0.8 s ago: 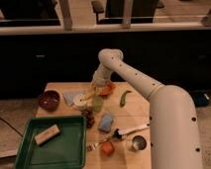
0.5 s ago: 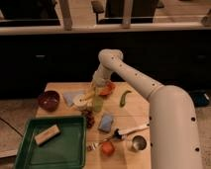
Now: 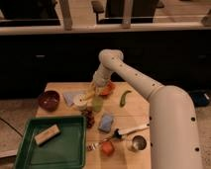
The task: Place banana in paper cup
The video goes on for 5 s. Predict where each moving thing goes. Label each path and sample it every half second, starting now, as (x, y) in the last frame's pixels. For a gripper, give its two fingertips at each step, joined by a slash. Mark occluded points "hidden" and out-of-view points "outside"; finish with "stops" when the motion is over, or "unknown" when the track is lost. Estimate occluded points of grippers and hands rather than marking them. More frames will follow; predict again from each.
yellow banana: (89, 94) (85, 95) (80, 95) (79, 97) (80, 97) (81, 97) (83, 97) stops
robot's right gripper: (94, 96)/(93, 95) (90, 96)/(89, 95) (85, 96)/(84, 95) (84, 97)/(82, 96) (89, 100)/(77, 93) (93, 101)/(75, 91) stops

